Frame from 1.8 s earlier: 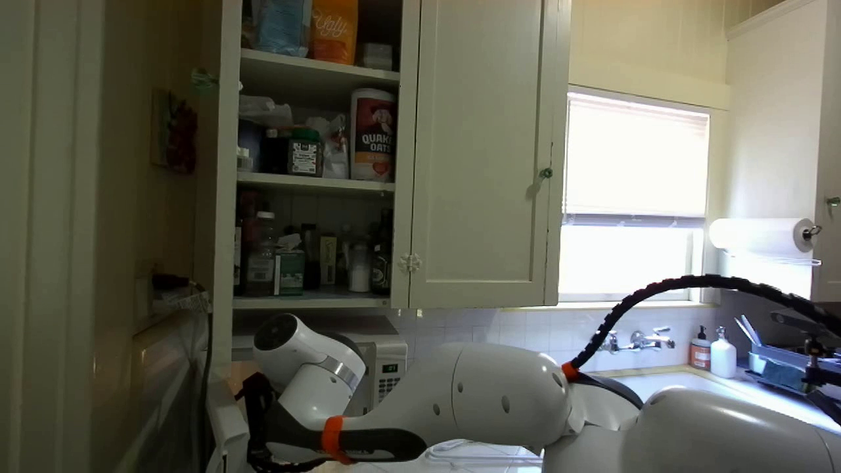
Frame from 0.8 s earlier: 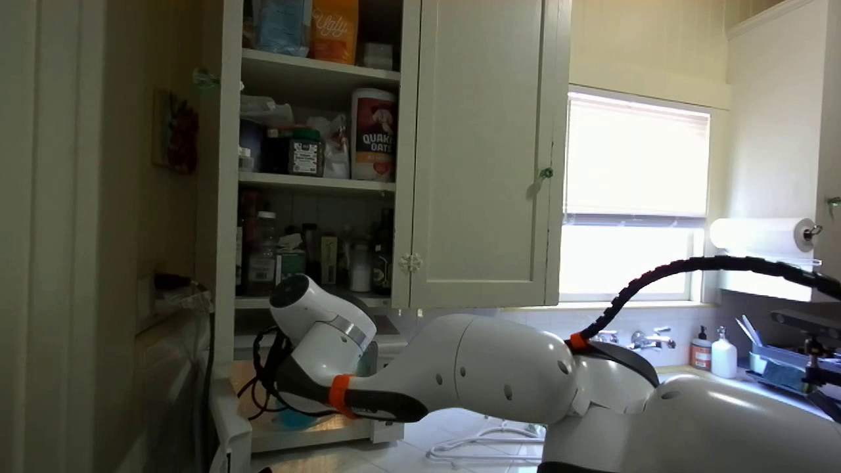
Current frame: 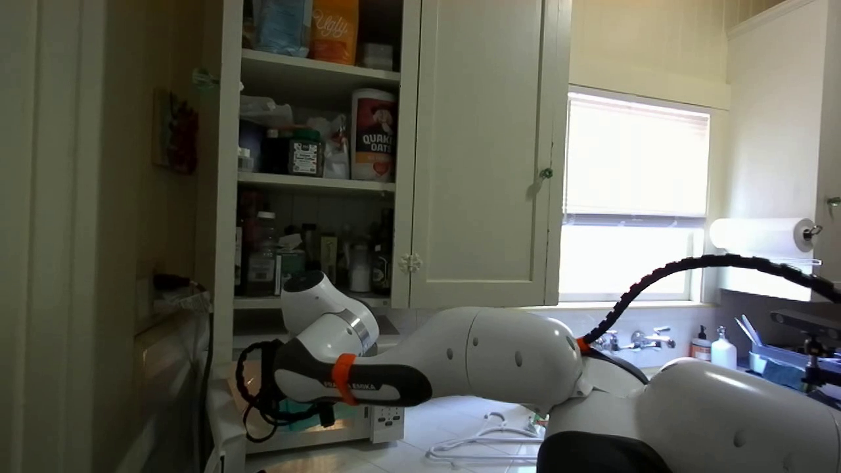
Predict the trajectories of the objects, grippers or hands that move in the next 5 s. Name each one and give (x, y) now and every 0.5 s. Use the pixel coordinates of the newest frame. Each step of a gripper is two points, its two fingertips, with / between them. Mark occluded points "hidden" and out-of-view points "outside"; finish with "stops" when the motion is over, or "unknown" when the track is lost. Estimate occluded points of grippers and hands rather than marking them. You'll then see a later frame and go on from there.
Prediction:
translucent teal plastic cup: (315, 407) (330, 436) (335, 435) (332, 418) (343, 399) (354, 379) (359, 358) (346, 329) hidden hidden hidden
gripper: (331, 423)/(325, 391) (346, 450)/(330, 424) (358, 441)/(334, 423) (365, 414)/(339, 401) (383, 387)/(358, 374) (386, 378)/(361, 364) (391, 348)/(360, 343) (371, 313)/(336, 312) (356, 271)/(321, 272) (362, 253)/(329, 252) (363, 262)/(330, 261)

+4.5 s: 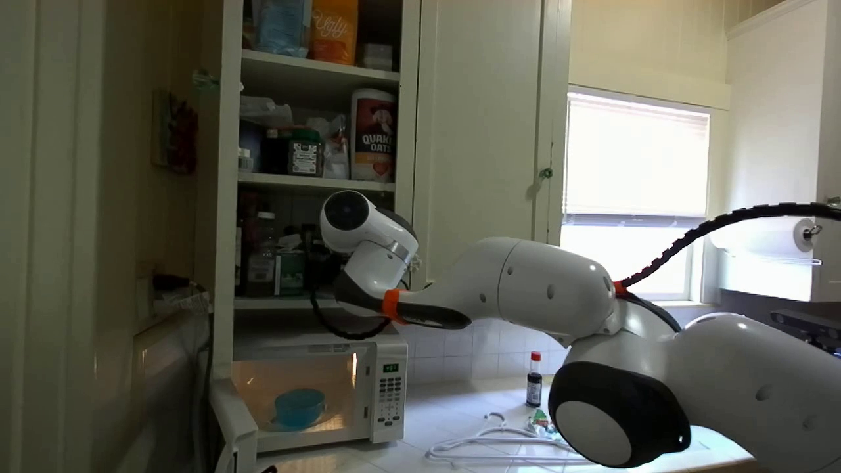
gripper: (361, 253)/(328, 252) (363, 261)/(330, 260) (366, 259)/(334, 259) (366, 258)/(334, 258) (366, 258)/(334, 260) (363, 263)/(333, 269) (364, 264)/(332, 271) (365, 258)/(332, 265) (368, 253)/(336, 256) (367, 248)/(335, 246) (363, 242)/(331, 237)

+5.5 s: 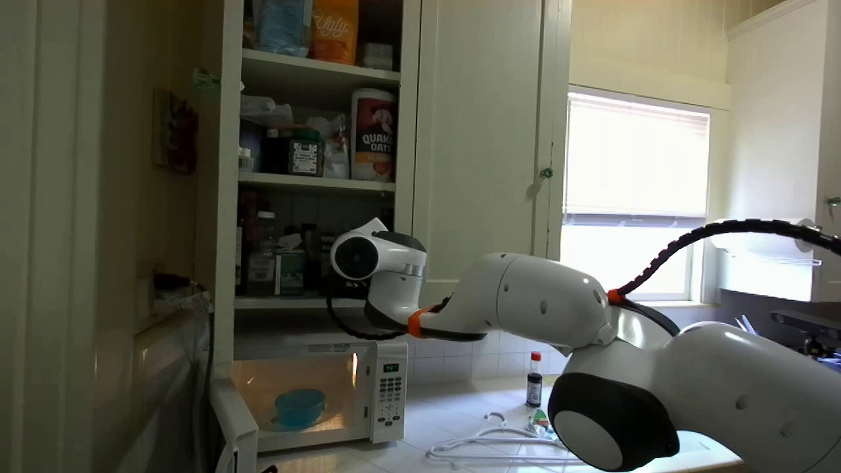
gripper: (366, 252)/(334, 248) (364, 254)/(330, 252) (367, 254)/(334, 255) (365, 251)/(331, 253) (371, 248)/(339, 250) (374, 247)/(341, 250) (362, 252)/(329, 254) (359, 252)/(327, 254) (341, 241)/(306, 241) (335, 247)/(299, 245) (357, 257)/(320, 256)

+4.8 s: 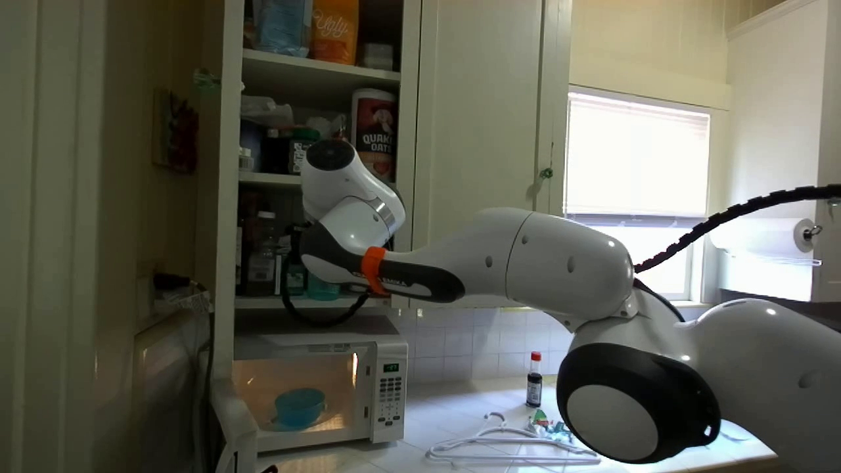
translucent teal plastic cup: (325, 272) (327, 277) (327, 279) (360, 276) (384, 302) (405, 335) (426, 368) (410, 367) (403, 372) (383, 402) (363, 432)
gripper: (348, 252)/(311, 251) (360, 263)/(325, 255) (360, 264)/(327, 253) (386, 266)/(353, 258) (406, 288)/(374, 280) (442, 321)/(410, 321) (457, 360)/(426, 363) (439, 360)/(409, 358) (431, 361)/(399, 362) (392, 380)/(353, 392) (391, 378)/(355, 398)

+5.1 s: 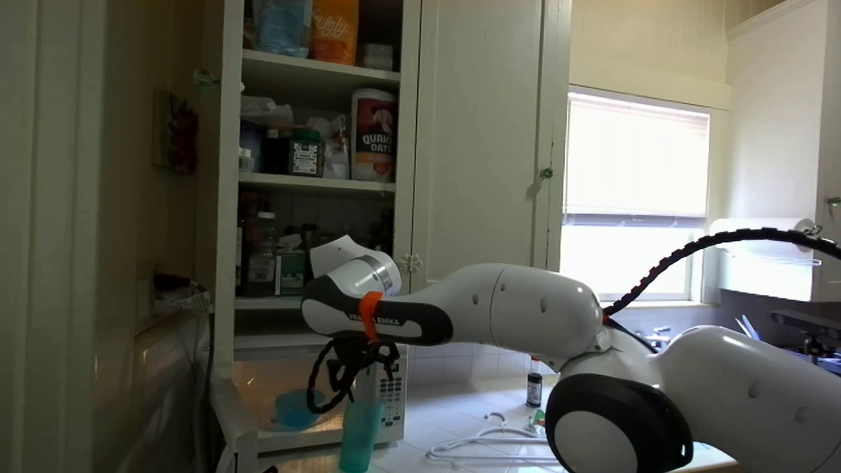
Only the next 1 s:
translucent teal plastic cup: (360, 436) (365, 436) (383, 439)

